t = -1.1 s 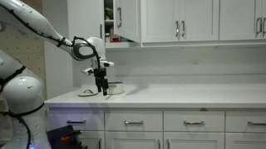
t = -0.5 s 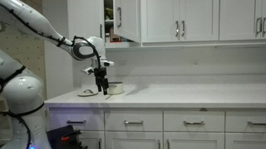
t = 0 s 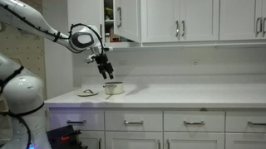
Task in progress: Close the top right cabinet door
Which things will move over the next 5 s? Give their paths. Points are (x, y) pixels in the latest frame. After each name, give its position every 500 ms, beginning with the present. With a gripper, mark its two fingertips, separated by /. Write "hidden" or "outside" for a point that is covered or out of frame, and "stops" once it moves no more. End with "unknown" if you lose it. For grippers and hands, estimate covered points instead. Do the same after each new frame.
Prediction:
gripper: (112, 79)/(106, 79) (115, 58)/(110, 61) (115, 36)/(111, 43) (117, 23)/(114, 31) (119, 20)/(116, 30) (128, 22)/(124, 32) (136, 18)/(129, 29) (138, 23)/(130, 32) (135, 24)/(131, 28) (129, 24)/(129, 24) (123, 23)/(123, 23)

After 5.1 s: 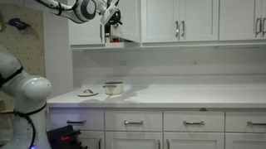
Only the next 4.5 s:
gripper: (122, 24)/(122, 24) (118, 27)/(118, 27) (115, 30)/(115, 30) (113, 35)/(113, 35) (114, 36)/(114, 36) (114, 38)/(113, 38) (115, 36)/(112, 39) (118, 33)/(112, 40) (124, 34)/(117, 40) (123, 33)/(117, 38)

